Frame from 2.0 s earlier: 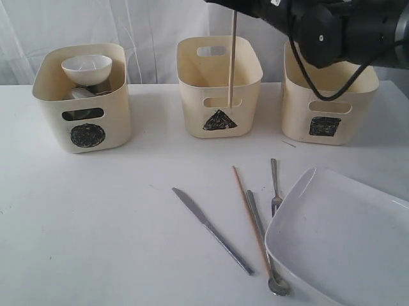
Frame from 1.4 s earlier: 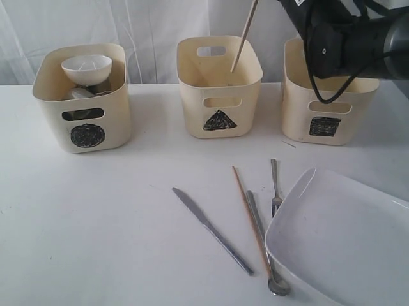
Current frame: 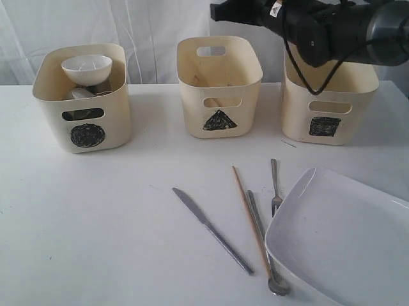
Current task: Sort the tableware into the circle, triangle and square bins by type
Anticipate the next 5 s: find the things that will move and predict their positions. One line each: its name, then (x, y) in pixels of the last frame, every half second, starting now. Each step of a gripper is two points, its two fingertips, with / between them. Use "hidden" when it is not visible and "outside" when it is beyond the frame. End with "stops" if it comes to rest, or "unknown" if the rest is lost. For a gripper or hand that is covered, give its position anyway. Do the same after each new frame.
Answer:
wooden chopstick: (251, 221) (251, 221) (251, 221) (251, 221) (251, 221) (249, 222) (249, 213) (243, 161) (266, 74) (253, 44) (247, 46)
robot's right gripper: outside (203, 147)/(222, 141) (226, 185)/(244, 178) (228, 177)/(250, 171) (224, 182)/(246, 176) (225, 188)/(236, 186) (226, 169)/(229, 169) (229, 117)/(232, 117) (289, 5)/(292, 6) outside outside

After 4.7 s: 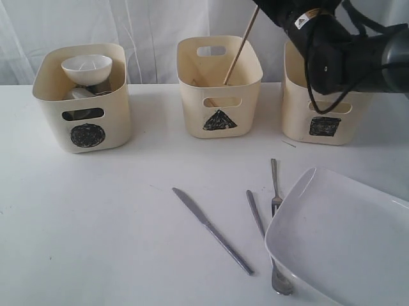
wooden chopstick: (244, 38) (248, 51) (242, 65) (222, 81) (206, 94) stops
metal table knife: (212, 230) (212, 230) (212, 230) (212, 230) (212, 230) (212, 230) (209, 232) (199, 218) (194, 150) (218, 62) (226, 30)
robot's right gripper: outside outside (244, 10)/(254, 12) (220, 167)/(236, 154) (209, 253)/(232, 225) (207, 254)/(231, 232) (206, 259)/(227, 240) (197, 253)/(204, 249) (185, 180)/(193, 178) (222, 70)/(230, 70) (222, 47)/(229, 47)

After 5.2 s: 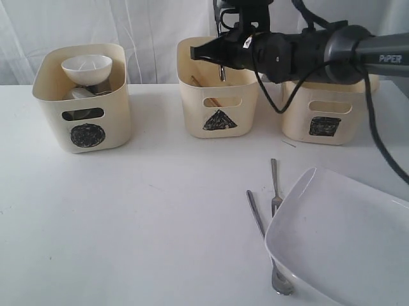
metal table knife: (219, 29) (211, 81) (207, 102) stops
long metal spoon: (268, 244) (268, 244) (268, 244) (268, 244) (268, 244) (268, 244) (267, 243) (249, 236) (238, 231) stops
robot's right gripper: (215, 47)/(221, 46) (208, 56)/(223, 53) (236, 146)/(253, 140) (239, 200)/(263, 189) (246, 214)/(268, 201) (244, 220)/(266, 208) (241, 220)/(249, 217) (214, 212)/(219, 211) (213, 186)/(213, 186) (219, 212)/(238, 204) (224, 228)/(242, 217)

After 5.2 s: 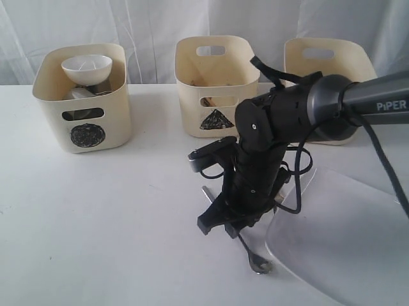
long metal spoon: (238, 231) (236, 231) (222, 222) (217, 70) (219, 34) (215, 28) hidden hidden hidden hidden hidden
small metal fork: (277, 187) (277, 187) (277, 187) (277, 187) (277, 187) (277, 187) (277, 187) (277, 187) (277, 187) (277, 188) (268, 166)
robot's right gripper: (226, 235)/(244, 223) (228, 246)/(245, 235) (222, 235)/(225, 233) (213, 89)/(216, 89) (222, 41)/(225, 40) (208, 41)/(218, 39) (226, 87)/(241, 84) (250, 164)/(277, 160) (262, 181)/(289, 176) (260, 191)/(286, 187) (268, 194)/(275, 193)

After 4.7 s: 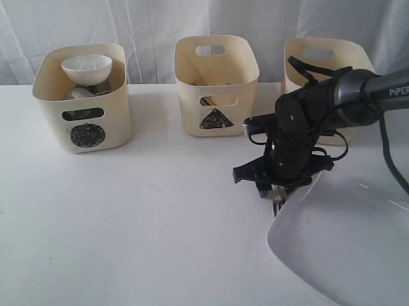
small metal fork: (277, 188) (262, 152) (247, 113) (231, 68) (218, 32) hidden hidden hidden hidden hidden hidden
robot's right gripper: (260, 194)/(285, 190) (268, 188)/(271, 187) (242, 101)/(245, 101) (219, 43)/(221, 43) (214, 35)/(216, 34) (206, 50)/(222, 48) (247, 95)/(266, 91) (253, 231)/(287, 199) (260, 274)/(289, 230) (264, 284)/(288, 241) (276, 271)/(294, 230)

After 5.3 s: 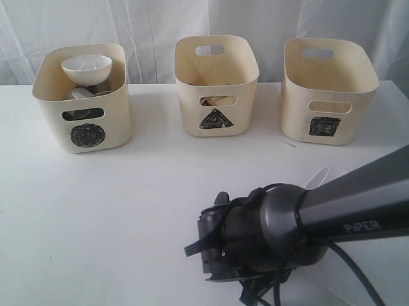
white square plate: (358, 240) (351, 231) (345, 221) (330, 177) (314, 132) (318, 80) (320, 52) (311, 43) (308, 46) (309, 57) (305, 56)
robot's right gripper: (283, 266)/(294, 243) (285, 265)/(290, 256) (258, 221)/(262, 217) (246, 148)/(249, 147) (246, 96)/(250, 94) (252, 46)/(255, 44) outside outside (265, 5)/(267, 4) (266, 5)/outside outside

